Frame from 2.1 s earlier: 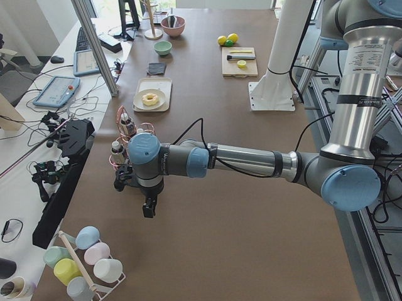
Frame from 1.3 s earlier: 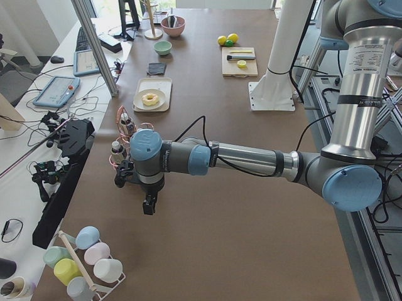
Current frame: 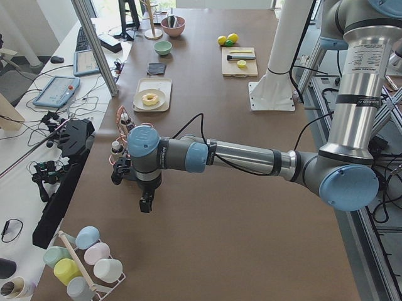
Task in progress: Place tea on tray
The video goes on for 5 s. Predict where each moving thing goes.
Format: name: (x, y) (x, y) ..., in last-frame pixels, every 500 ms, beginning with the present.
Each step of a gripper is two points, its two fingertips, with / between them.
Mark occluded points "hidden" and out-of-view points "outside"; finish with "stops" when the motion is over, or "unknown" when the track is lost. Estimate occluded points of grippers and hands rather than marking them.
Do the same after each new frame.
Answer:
robot's left gripper: (148, 209)/(155, 187) (148, 209)/(155, 186) (148, 209)/(155, 187) (149, 210)/(155, 187) (146, 202)/(154, 180) (138, 172)/(149, 154) (140, 135)/(149, 119) (144, 125)/(151, 109) (146, 129)/(153, 116) (142, 134)/(150, 121) (140, 136)/(146, 124)

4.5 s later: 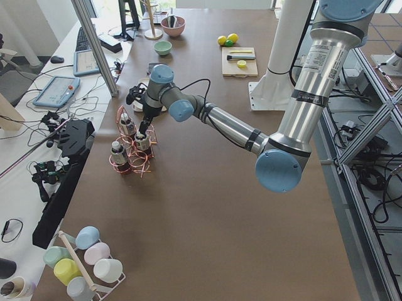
tea bottle with white cap: (144, 145) (144, 145) (144, 145) (144, 145) (144, 145) (144, 145) (144, 145) (142, 137) (140, 129) (138, 121) (156, 106)
robot's left gripper: (142, 134)/(150, 121) (140, 136)/(146, 124) (137, 137)/(143, 124) (134, 139)/(141, 127) (135, 139)/(141, 127) (137, 139)/(143, 128) (138, 139)/(143, 130) (136, 135)/(138, 130) (128, 124)/(130, 119) (131, 109)/(133, 103) (151, 91)/(153, 86)

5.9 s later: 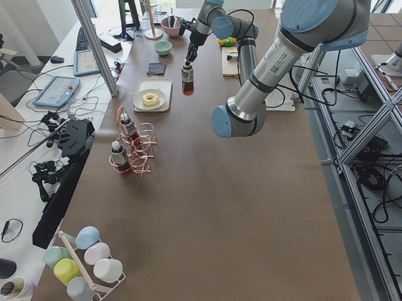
tea bottle with white cap: (188, 79) (192, 79) (196, 78) (200, 78) (200, 80) stops
robot's left gripper: (187, 65)/(187, 62) (197, 62)/(197, 59) (199, 64)/(200, 61) (199, 67)/(200, 64) (199, 69)/(199, 66) (199, 70)/(199, 65) (198, 67)/(200, 58) (186, 67)/(188, 58) (169, 80)/(173, 72) (157, 107)/(161, 97) (151, 140)/(154, 128)
robot's right gripper: (197, 1)/outside (198, 1)/outside (198, 1)/outside (198, 1)/outside (197, 1)/outside (197, 1)/outside (197, 1)/outside outside outside (181, 18)/(184, 14) (186, 31)/(188, 27)

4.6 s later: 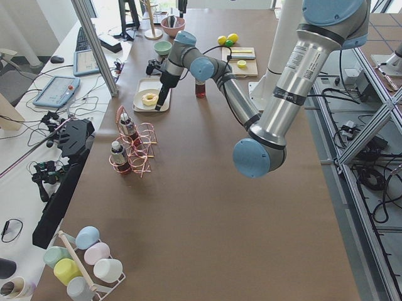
robot's left gripper: (156, 115)/(159, 105) (150, 149)/(153, 135) (152, 176)/(155, 157) (149, 188)/(153, 168) (149, 192)/(153, 171) (148, 192)/(152, 171) (147, 191)/(151, 169) (143, 190)/(147, 169) (142, 190)/(146, 169) (141, 190)/(144, 169) (136, 189)/(140, 168)
robot's right gripper: (182, 22)/(185, 17) (187, 34)/(190, 29) (190, 40)/(193, 35) (195, 52)/(198, 45) (201, 64)/(202, 56) (199, 71)/(200, 62) (198, 72)/(199, 64) (199, 73)/(201, 65) stops

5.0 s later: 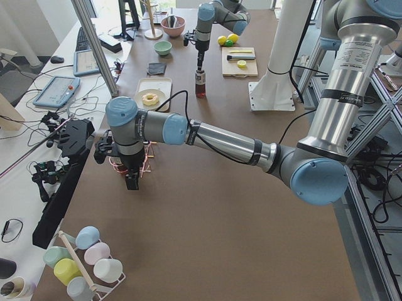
tea bottle with white cap: (200, 82) (190, 76) (179, 69) (168, 63) (156, 64) (153, 67) (153, 71) stops
robot's right gripper: (199, 72)/(199, 68) (197, 70)/(198, 67) (186, 60)/(187, 57) (165, 52)/(166, 48) (150, 54)/(151, 51) (150, 57)/(151, 54) (151, 62)/(152, 59) (150, 61)/(151, 57) (149, 60)/(151, 56) (148, 53)/(152, 45) (160, 30)/(164, 20)

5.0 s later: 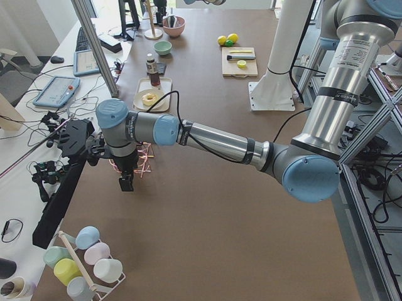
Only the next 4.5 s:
robot's left gripper: (131, 190)/(135, 169) (132, 192)/(136, 171) (137, 197)/(140, 176) (152, 211)/(153, 189) (162, 223)/(163, 200) (163, 224)/(163, 201) (161, 223)/(162, 200) stops
robot's right gripper: (161, 29)/(164, 19) (182, 11)/(181, 1) (196, 0)/outside (200, 2)/outside stops

